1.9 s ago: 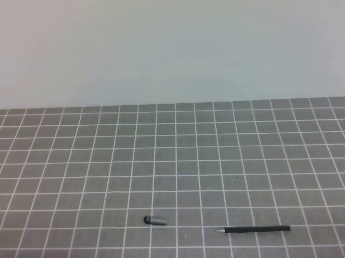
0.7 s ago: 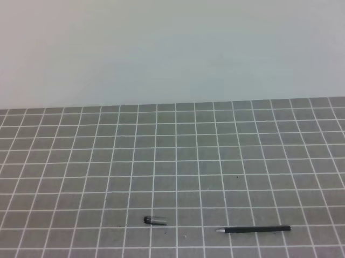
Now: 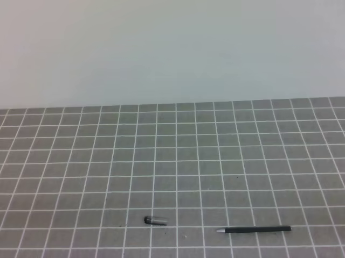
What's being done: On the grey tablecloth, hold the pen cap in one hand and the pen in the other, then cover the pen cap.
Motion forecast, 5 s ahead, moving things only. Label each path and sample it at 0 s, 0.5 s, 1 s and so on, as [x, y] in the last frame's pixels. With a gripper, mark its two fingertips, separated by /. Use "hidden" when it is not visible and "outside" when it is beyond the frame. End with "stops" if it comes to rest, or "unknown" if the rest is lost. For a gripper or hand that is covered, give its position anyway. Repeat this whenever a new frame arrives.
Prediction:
black pen: [254, 230] [254, 230] [254, 230] [254, 230] [254, 230] [253, 230] [250, 226] [246, 209] [266, 195] [258, 196] [255, 196]
left gripper: outside outside outside outside [24, 191]/[33, 222] [38, 185]/[43, 217] [66, 162]/[67, 186] [116, 173]/[125, 197] [135, 196]/[139, 220] [147, 204]/[144, 228] [147, 206]/[146, 221]
right gripper: outside outside outside outside [285, 240]/[280, 224] [283, 241]/[276, 226] [277, 238]/[274, 227] [267, 219]/[268, 212] [284, 207]/[286, 201] [275, 210]/[278, 203] [272, 210]/[275, 203]

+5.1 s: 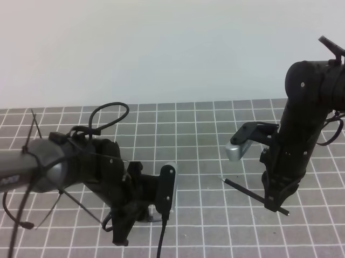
black pen: [254, 196] [252, 196] [270, 191] [275, 185] [276, 185] [288, 183] stops
clear and black pen cap: [156, 217] [176, 202] [176, 202] [176, 202] [176, 202] [176, 202] [176, 202] [176, 202] [175, 204] [152, 211] [145, 213]
left gripper: [147, 207]/[147, 219] [140, 188]/[138, 196] [157, 185]/[155, 191] [165, 158]/[157, 163] [183, 193]/[163, 199] [188, 207]/[157, 212] [172, 207]/[149, 213] [183, 197]/[165, 203] [178, 203]/[161, 209] [156, 208]/[141, 212] [150, 211]/[133, 214]
right gripper: [271, 210]/[274, 203] [269, 211]/[272, 203] [286, 205]/[289, 198] [290, 201]/[293, 194] [291, 201]/[294, 193] [303, 199]/[306, 191] stops

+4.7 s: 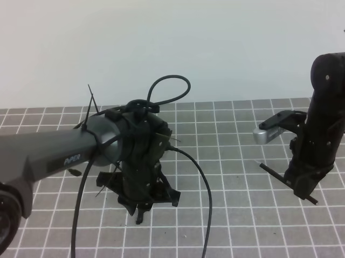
black pen: [287, 182] [287, 182] [285, 182] [284, 182] [282, 181] [278, 172] [274, 169] [252, 203] [219, 235] [197, 246] [182, 256]
clear and black pen cap: [141, 214] [149, 212] [150, 212] [148, 212] [142, 197] [137, 175] [139, 171] hidden [123, 202] [133, 207] [133, 212]
left gripper: [146, 210]/[132, 214] [153, 212]/[134, 214] [154, 215]/[138, 215] [150, 218]/[141, 219] [143, 202]/[137, 204] [139, 178]/[133, 181] [113, 171]/[110, 179] [97, 180]/[97, 192] [124, 194]/[123, 205] [133, 199]/[132, 209] [134, 202]/[132, 212]
right gripper: [300, 199]/[304, 191] [300, 199]/[304, 191] [299, 199]/[302, 191] [297, 199]/[301, 191] [295, 198]/[299, 190] [291, 189]/[295, 182] [287, 188]/[291, 182] [268, 226]/[273, 219] [239, 257]/[245, 253] [222, 257]/[228, 257] [214, 257]/[219, 257]

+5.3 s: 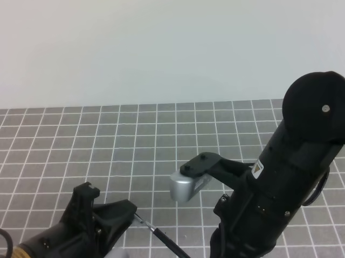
black pen: [182, 254] [180, 256] [180, 257] [179, 257] [177, 257] [176, 257] [176, 257] [184, 241] [203, 202] [223, 181] [234, 183]
clear and black pen cap: [133, 216] [135, 217] [148, 232] [149, 235] [149, 235] [148, 233] [148, 232] [157, 215] [181, 174] [209, 156] [227, 161]
left gripper: [134, 205]/[132, 216] [136, 206]/[134, 217] [151, 222]/[147, 233] [153, 226]/[149, 237] [153, 226]/[149, 237] [152, 223]/[148, 234] [151, 222]/[147, 233] [149, 213]/[147, 227] [143, 192]/[147, 212] [96, 179]/[105, 201] [50, 177]/[62, 198]
right gripper: [212, 257]/[218, 257] [209, 257]/[215, 257] [209, 257]/[215, 257] [208, 257]/[213, 257] [204, 257]/[210, 257] [201, 257]/[206, 257] [199, 257]/[205, 257] [204, 247]/[210, 246] [217, 218]/[222, 215] [229, 202]/[234, 199] [236, 203]/[243, 202]

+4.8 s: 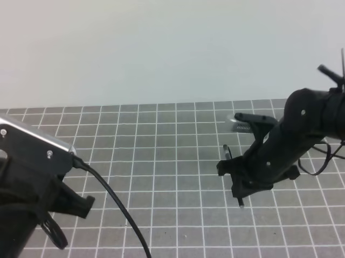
black pen: [234, 176] [234, 193] stops
clear and black pen cap: [227, 153] [227, 171] stops
left gripper: [51, 175]/[62, 196] [49, 180]/[62, 202] [46, 180]/[59, 202] [45, 144]/[55, 153] [35, 162]/[44, 168] [40, 180]/[48, 187] [44, 187]/[52, 193] [44, 187]/[52, 193] [45, 188]/[53, 194] stops
right gripper: [236, 196]/[243, 195] [236, 213]/[244, 212] [231, 197]/[256, 196] [291, 147]/[292, 135] outside outside outside outside outside outside outside

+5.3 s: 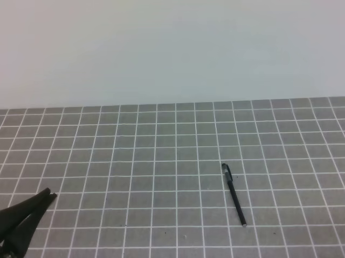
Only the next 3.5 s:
left gripper: [49, 189]/[57, 195] [49, 189]/[57, 195] outside outside outside outside outside [10, 243]/[18, 248]

